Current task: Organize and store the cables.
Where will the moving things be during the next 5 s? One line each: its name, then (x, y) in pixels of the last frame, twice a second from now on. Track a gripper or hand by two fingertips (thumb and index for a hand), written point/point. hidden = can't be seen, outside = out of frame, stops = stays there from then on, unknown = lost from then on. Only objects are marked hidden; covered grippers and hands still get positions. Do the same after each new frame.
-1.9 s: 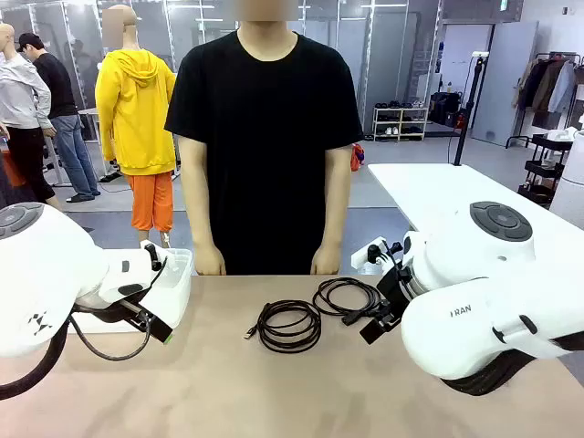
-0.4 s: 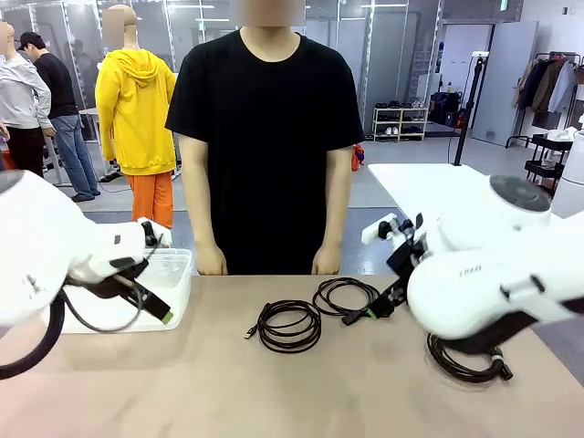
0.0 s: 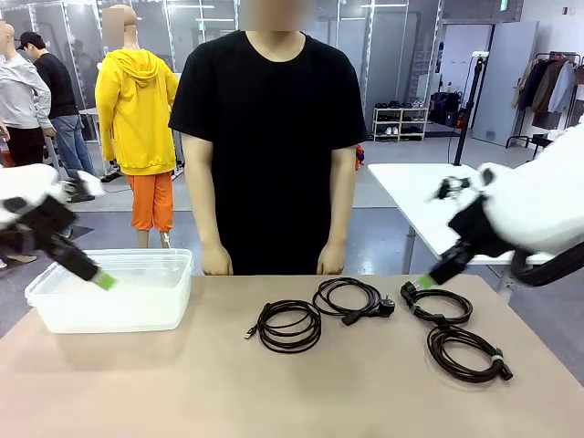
thin coiled black power cable: (351, 300) (351, 300) (351, 300) (342, 291) (332, 281) (342, 250) (357, 214) (371, 178) (378, 168) (382, 168) hidden
hand on the left: (231, 272)/(224, 281) (248, 273)/(242, 282) (255, 271)/(248, 278) (245, 271)/(238, 279) (235, 271)/(228, 279) (278, 242)/(274, 250) (335, 206)/(334, 214) (391, 170)/(393, 177) (408, 155)/(410, 162) (411, 153)/(414, 161) (437, 180)/(441, 190)
hand on the right: (319, 271)/(326, 277) (330, 269)/(337, 273) (359, 260)/(369, 268) (351, 265)/(362, 272) (343, 271)/(356, 277) (353, 240)/(365, 246) (369, 200)/(377, 207) (384, 159)/(389, 168) (392, 149)/(398, 156) (390, 141)/(396, 151) outside
robot's left gripper: (113, 287)/(96, 269) (11, 274)/outside outside outside stops
robot's right gripper: (443, 262)/(421, 284) (553, 270)/(546, 292) outside/(582, 312) outside/(580, 312) outside/(582, 313) outside/(582, 313) outside/(581, 297) (514, 243)/(495, 256) (477, 243)/(454, 253) (478, 242)/(454, 252) (455, 260)/(430, 271)

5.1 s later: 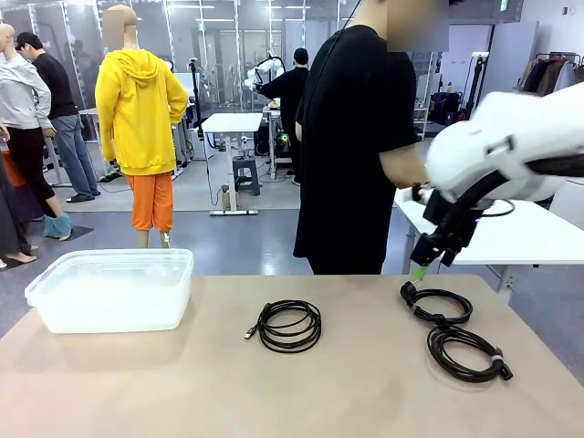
thin coiled black power cable: hidden hidden hidden (422, 161) (406, 164) (402, 170) (410, 166) hidden hidden hidden (412, 175)
thick coiled black power cable: (438, 306) (438, 306) (438, 306) (438, 306) (438, 306) (437, 307) (440, 295) (430, 280) (412, 262) (335, 304) (308, 349)
hand on the left: (443, 187)/(447, 197) (454, 209)/(458, 216) (447, 195)/(452, 202) (422, 145)/(429, 149) (409, 141)/(416, 145) (404, 141)/(410, 146) (410, 149)/(416, 154) stops
hand on the right: outside outside outside (409, 139)/(417, 145) (400, 138)/(407, 144) (395, 138)/(402, 145) (404, 142)/(413, 148) (406, 141)/(416, 147) (404, 137)/(413, 143) outside (409, 143)/(421, 152)
robot's right gripper: (446, 266)/(418, 277) (434, 281)/(402, 291) (430, 301)/(398, 309) (427, 304)/(395, 307) (413, 312)/(407, 312) (414, 316)/(413, 316) (417, 310)/(410, 311) (432, 266)/(425, 267) (403, 273)/(398, 277) (337, 325)/(335, 332) (308, 373)/(308, 382)

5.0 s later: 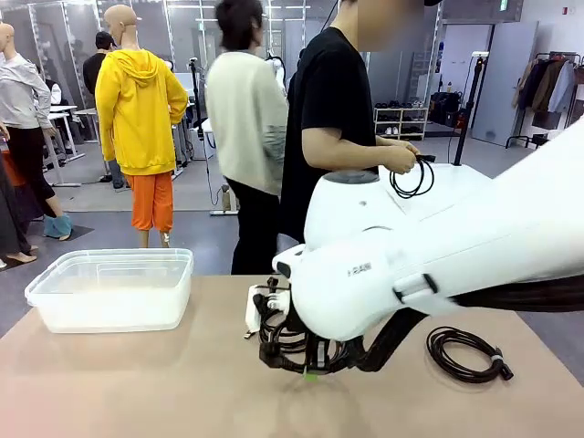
thin coiled black power cable: (412, 175) (413, 177) (412, 179) (407, 177) (403, 175) (401, 173) (402, 172) stops
thick coiled black power cable: (308, 349) (294, 366) (296, 378) stops
hand on the left: (411, 151)/(416, 159) (414, 148)/(420, 152) (422, 138)/(428, 141) (421, 148)/(429, 155) (421, 151)/(430, 159) (416, 151)/(425, 158) (416, 147)/(425, 154) stops
hand on the right: (409, 143)/(421, 152) (404, 143)/(413, 151) (401, 142)/(411, 150) (399, 142)/(409, 147) (400, 141)/(412, 144) (399, 139)/(412, 143) (398, 138)/(411, 142) (399, 137)/(412, 141) (401, 136)/(414, 141) (401, 135)/(416, 139) (403, 135)/(418, 138)
robot's left gripper: outside outside outside outside outside outside outside (83, 283)/(82, 247) (165, 317)/(170, 272) (186, 327)/(192, 280) (185, 326)/(191, 279)
robot's right gripper: (308, 373)/(308, 382) (294, 391)/(295, 403) (300, 378)/(302, 417) (304, 370)/(305, 410) (304, 369)/(305, 409) (304, 369)/(305, 409) (308, 364)/(309, 404) (389, 348)/(386, 389) (512, 269)/(506, 300) outside outside

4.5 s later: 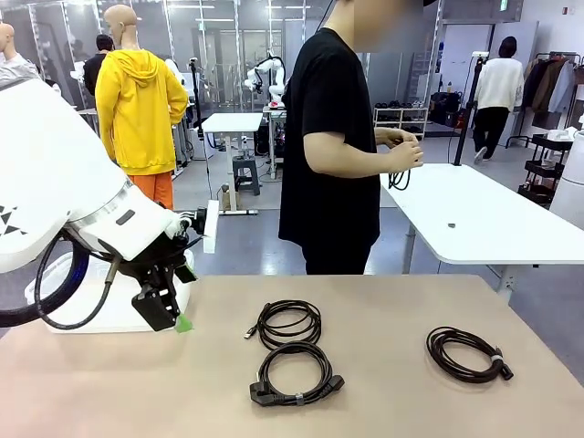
thick coiled black power cable: (296, 376) (296, 376) (296, 376) (296, 376) (296, 376) (296, 375) (299, 371) (301, 368) (293, 333) (275, 282) (246, 271)
hand on the left: (413, 144)/(422, 151) (415, 144)/(423, 151) (416, 144)/(424, 151) (417, 143)/(425, 151) (419, 144)/(426, 155) (420, 143)/(427, 156) (421, 141)/(429, 154) (423, 139)/(431, 152) (423, 137)/(431, 148) (423, 135)/(433, 142) (423, 135)/(432, 142)
robot's left gripper: (186, 327)/(192, 280) (185, 326)/(191, 279) (231, 339)/(237, 293) (301, 383)/(302, 338) (308, 392)/(304, 350) (306, 410)/(301, 370) (301, 407)/(301, 399) (303, 400)/(303, 396) (304, 363)/(304, 356) (268, 303)/(269, 296) (268, 304)/(269, 298)

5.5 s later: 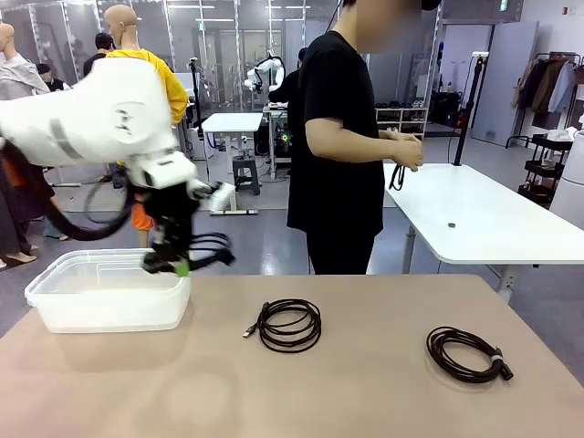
thin coiled black power cable: (398, 170) (389, 169) (384, 169) (336, 189) (299, 216) (343, 251) (381, 297) (383, 309) stops
thick coiled black power cable: (190, 254) (134, 246) (120, 273) (130, 302) stops
hand on the left: (418, 144)/(422, 154) (414, 149)/(414, 160) (400, 151)/(405, 162) (341, 182)/(347, 190) (284, 210)/(279, 219) (325, 245)/(317, 255) (315, 258)/(316, 271) (282, 266)/(278, 276) (275, 275)/(266, 286) (275, 283)/(265, 292) (279, 304)/(265, 310)
hand on the right: (398, 134)/(414, 138) (395, 143)/(405, 149) (402, 150)/(411, 161) (344, 180)/(347, 191) (325, 206)/(317, 229) (357, 240)/(361, 252) (395, 281)/(411, 289) (390, 278)/(406, 291) (371, 243)/(375, 250) (374, 248)/(378, 256) (380, 254)/(380, 260)
robot's left gripper: (189, 276)/(192, 271) (133, 262)/(135, 258) (123, 286)/(123, 283) (119, 287)/(120, 273) (116, 284)/(116, 269) (116, 283)/(116, 268) (117, 283)/(116, 268) (115, 266)/(114, 252) (25, 241)/(30, 230) outside outside

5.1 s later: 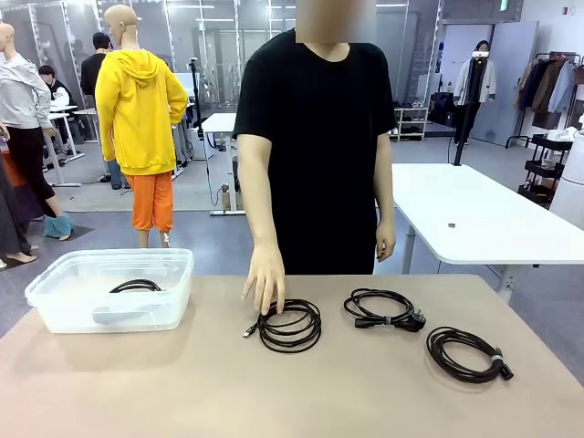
coiled black USB cable: (287, 326) (294, 305) (301, 266) (360, 200) (388, 183) (408, 179) (417, 185) (409, 206) (359, 190) (331, 181) (315, 176)
hand on the left: (280, 308)/(265, 313) (289, 292)/(275, 302) (297, 260)/(286, 270) (351, 196)/(346, 207) (391, 195)/(390, 204) (426, 209)/(430, 217) (435, 216)/(439, 223) (406, 211)/(402, 220) (350, 179)/(348, 187) (318, 168)/(318, 176) (299, 165)/(299, 173)
hand on the right: (381, 255)/(381, 261) (384, 246)/(383, 253) (382, 247)/(381, 256) (372, 193)/(362, 211) (385, 176)/(381, 190) (404, 169)/(408, 176) (412, 172)/(421, 175) (402, 193)/(412, 197) (357, 181)/(362, 190) (332, 172)/(331, 182) (317, 166)/(312, 176)
robot's right gripper: outside outside outside outside (505, 260)/(499, 293) (450, 282)/(450, 315) (445, 284)/(446, 317) (419, 296)/(432, 330) (392, 299)/(404, 327) (385, 302)/(394, 328) (384, 323)/(387, 330)

